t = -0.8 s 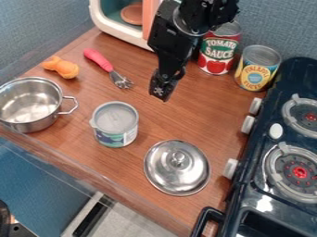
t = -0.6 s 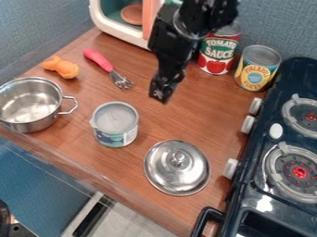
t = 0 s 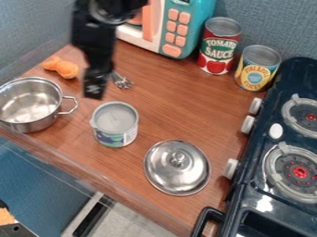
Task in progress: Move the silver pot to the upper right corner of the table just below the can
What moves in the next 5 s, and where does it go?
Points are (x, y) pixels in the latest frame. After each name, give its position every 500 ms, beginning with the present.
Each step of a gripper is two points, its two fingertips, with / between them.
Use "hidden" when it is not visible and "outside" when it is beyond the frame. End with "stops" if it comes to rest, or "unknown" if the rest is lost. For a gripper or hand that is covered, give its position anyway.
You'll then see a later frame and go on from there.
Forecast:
silver pot: (29, 104) (29, 104) (29, 104) (29, 104) (28, 101) (44, 77) (92, 57) (177, 52) (211, 76) (214, 82) (212, 85)
black robot gripper: (93, 97)/(108, 72) (33, 127)/(40, 95) (29, 135)/(34, 102) (37, 135)/(42, 104) (40, 129)/(42, 116) (50, 100)/(51, 92) (88, 79)/(90, 72) (163, 75)/(165, 69) (195, 96)/(198, 91) (199, 101)/(202, 95) (195, 105)/(204, 94)

